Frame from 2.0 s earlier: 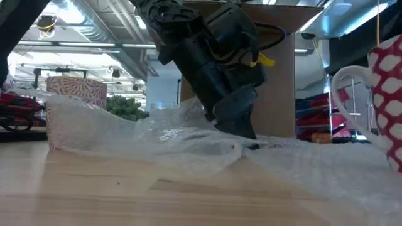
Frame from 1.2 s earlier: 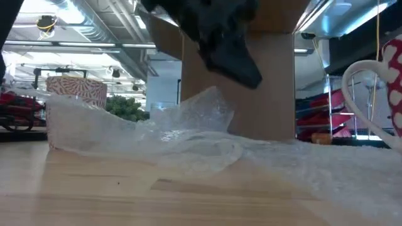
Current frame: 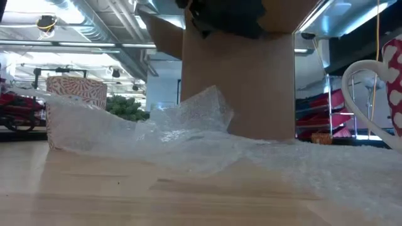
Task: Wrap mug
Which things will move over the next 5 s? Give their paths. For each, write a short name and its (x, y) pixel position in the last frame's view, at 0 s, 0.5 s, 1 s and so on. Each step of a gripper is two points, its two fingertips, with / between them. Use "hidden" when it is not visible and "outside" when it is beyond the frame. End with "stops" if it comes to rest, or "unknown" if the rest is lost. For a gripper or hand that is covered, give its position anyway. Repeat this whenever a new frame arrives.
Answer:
left gripper: (263, 13)/(259, 35) (263, 13)/(259, 35) (264, 11)/(259, 35) (264, 12)/(259, 35) (263, 13)/(259, 35) (262, 14)/(260, 36) (261, 15)/(259, 36) (261, 15)/(259, 36) (259, 18)/(257, 39) (252, 25)/(251, 44) (251, 23)/(250, 44)

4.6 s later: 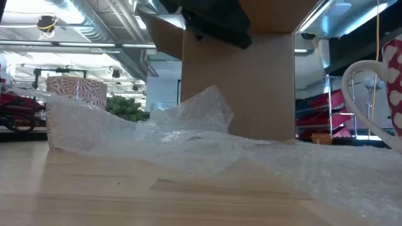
clear bubble wrap sheet: (339, 174) (339, 174) (339, 174) (339, 173) (341, 170) (349, 163) (352, 165) (358, 125) (335, 107) (338, 102) (351, 109)
left gripper: (249, 26)/(249, 45) (251, 22)/(250, 44) (251, 23)/(251, 43) (250, 25)/(251, 43) (251, 26)/(252, 44) (252, 27)/(251, 45) (252, 31)/(251, 48) (253, 30)/(251, 47) (258, 15)/(256, 35) outside outside

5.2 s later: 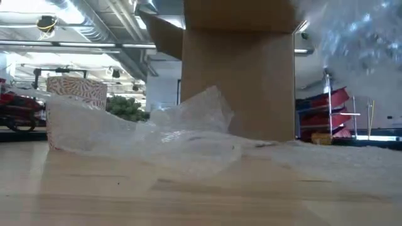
clear bubble wrap sheet: (355, 113) (355, 122) (355, 121) (356, 120) (356, 121) (356, 123) (355, 123) (355, 124) (354, 126) (351, 125) (349, 124)
left gripper: outside (386, 1)/(371, 26) (371, 31)/(354, 54) (371, 39)/(352, 62) (371, 42)/(352, 65) (369, 46)/(350, 69) (361, 39)/(342, 65) (339, 39)/(321, 68) (321, 49)/(307, 76) (326, 25)/(311, 55) (338, 22)/(323, 51)

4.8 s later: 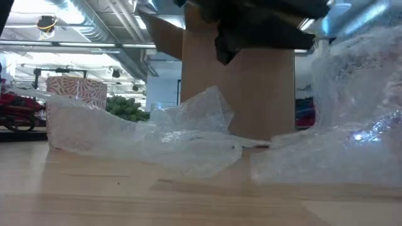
clear bubble wrap sheet: (349, 124) (349, 124) (339, 115) (341, 116) (342, 116) (344, 118) (344, 118) (344, 118) (344, 118) stops
left gripper: (329, 11)/(314, 42) (352, 40)/(336, 64) (337, 69)/(322, 85) (361, 38)/(344, 58) (386, 6)/(366, 31) (394, 18)/(367, 35) (396, 18)/(371, 33) (396, 18)/(371, 33) (397, 17)/(374, 33) (398, 16)/(377, 32) (400, 15)/(379, 32)

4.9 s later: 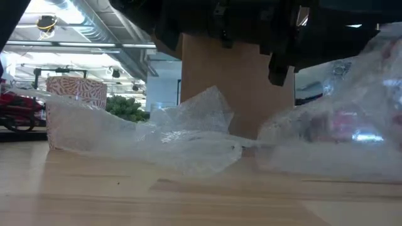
clear bubble wrap sheet: (347, 116) (347, 116) (347, 116) (348, 116) (348, 117) (349, 119) (349, 119) (348, 119) (347, 119) (344, 113) (344, 105)
left gripper: (400, 15)/(379, 32) (400, 15)/(380, 32) (400, 16)/(380, 31) (400, 16)/(380, 31) (400, 16)/(380, 31) (400, 16)/(380, 32) (400, 16)/(380, 32) (400, 16)/(380, 32) (399, 17)/(378, 34) (361, 0)/(345, 25) (336, 53)/(317, 78)

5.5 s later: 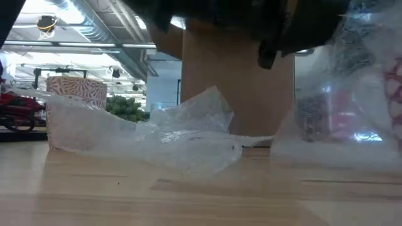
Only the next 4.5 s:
red mug with white spots: (394, 107) (386, 111) (383, 113) (384, 112) (385, 110) (387, 108) (387, 106) (387, 103) stops
clear bubble wrap sheet: (349, 102) (348, 107) (347, 109) (349, 112) (351, 115) stops
left gripper: (380, 9)/(361, 33) (389, 14)/(368, 36) (393, 16)/(371, 38) (393, 17)/(371, 37) (394, 16)/(372, 35) stops

